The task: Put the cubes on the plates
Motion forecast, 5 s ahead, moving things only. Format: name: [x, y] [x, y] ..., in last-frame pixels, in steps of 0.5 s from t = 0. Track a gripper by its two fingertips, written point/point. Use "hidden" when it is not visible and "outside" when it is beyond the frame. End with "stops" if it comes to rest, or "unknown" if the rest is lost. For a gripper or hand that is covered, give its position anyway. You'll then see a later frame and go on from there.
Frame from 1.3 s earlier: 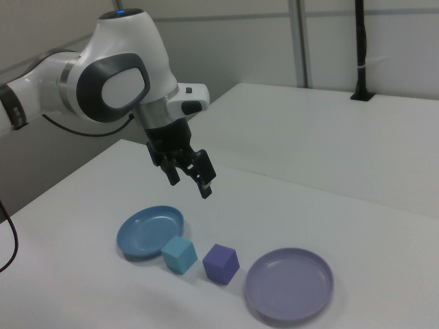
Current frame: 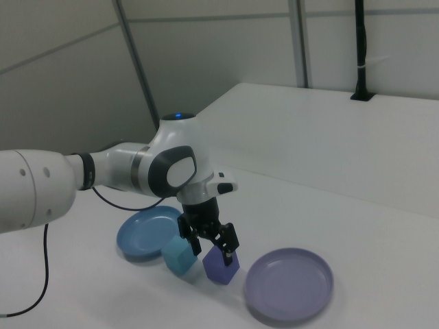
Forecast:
purple cube: [221, 264] [222, 264] [231, 264] [265, 270] [292, 274] stops
light blue cube: [179, 254] [179, 254] [179, 254] [179, 254] [179, 254] [179, 254] [179, 254] [180, 255] [181, 255] [167, 237] [154, 224]
gripper: [228, 264]/[200, 255] [230, 274]/[204, 266] [232, 266]/[214, 260] [273, 268]/[256, 258] [296, 277]/[273, 263] [254, 250]/[229, 235] [201, 241]/[175, 232] [188, 250]/[163, 242] [190, 261]/[173, 256] [197, 238]/[182, 233] [150, 223]/[136, 220]

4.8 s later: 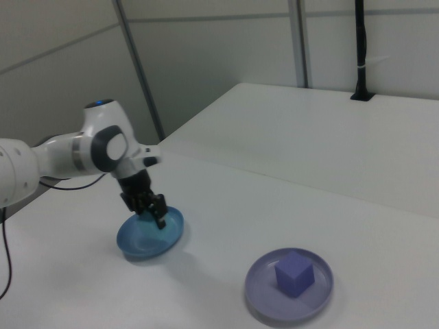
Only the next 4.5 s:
gripper: [163, 228]/[149, 224] [157, 231]/[142, 227] [155, 219]/[137, 210] [190, 209]/[172, 198] [187, 200]/[162, 191] [204, 191]/[177, 181] [202, 188]/[175, 179] [185, 189]/[157, 178] [171, 185]/[142, 174] [175, 186]/[146, 174]

